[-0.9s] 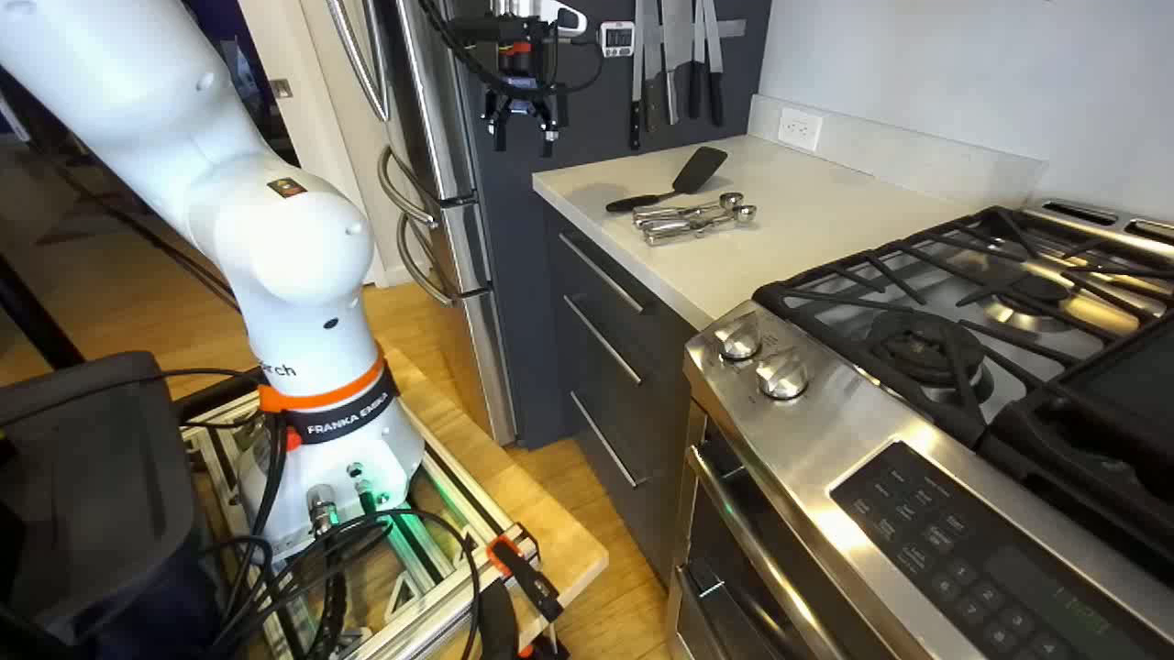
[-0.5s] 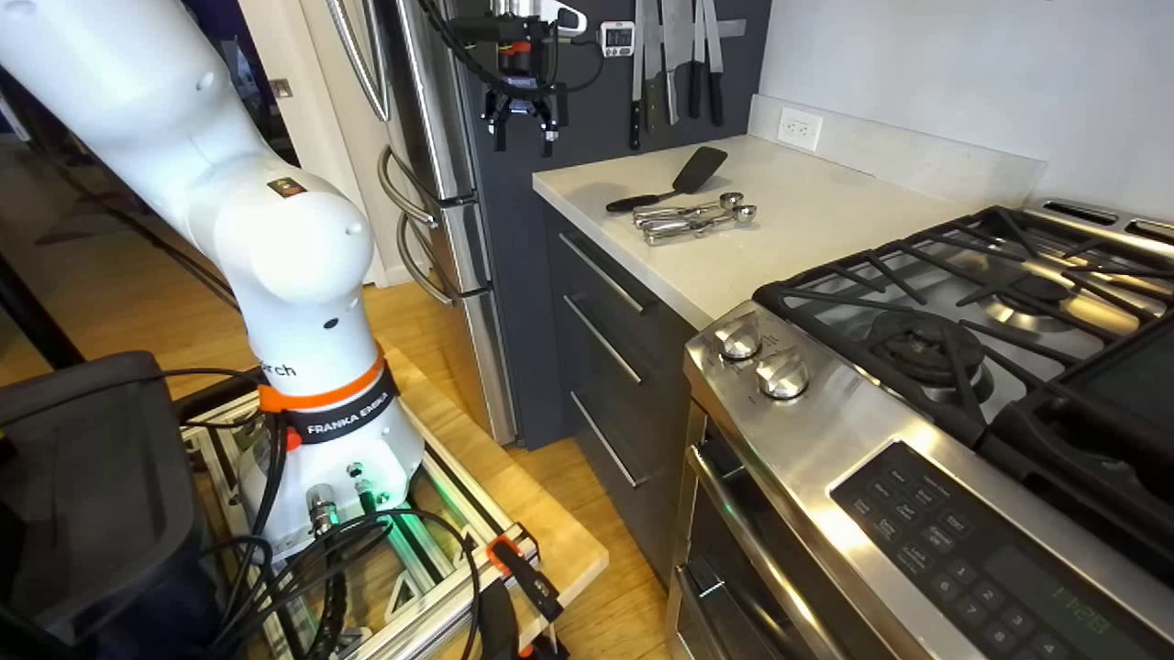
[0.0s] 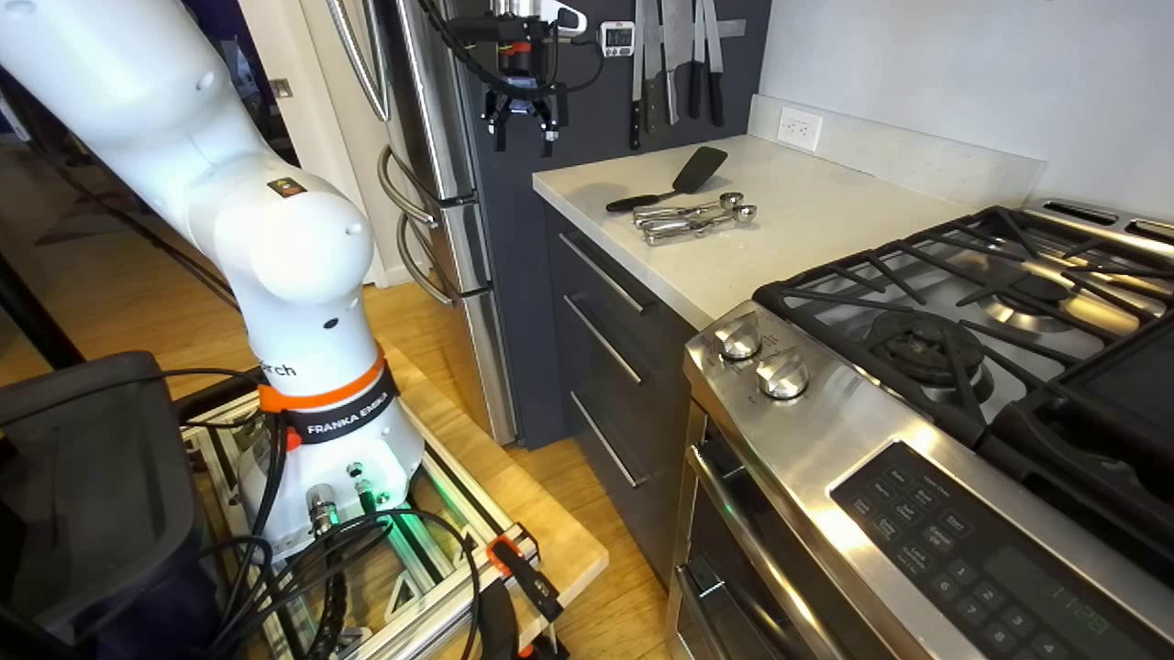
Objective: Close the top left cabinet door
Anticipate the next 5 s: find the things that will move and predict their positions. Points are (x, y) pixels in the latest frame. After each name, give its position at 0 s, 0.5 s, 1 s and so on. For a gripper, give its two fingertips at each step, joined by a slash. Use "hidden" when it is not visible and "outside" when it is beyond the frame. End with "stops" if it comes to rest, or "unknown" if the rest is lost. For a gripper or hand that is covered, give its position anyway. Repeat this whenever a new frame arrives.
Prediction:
gripper: (547, 157)/(504, 152) (547, 86)/(499, 94) outside/(486, 2) outside outside outside outside outside outside outside outside

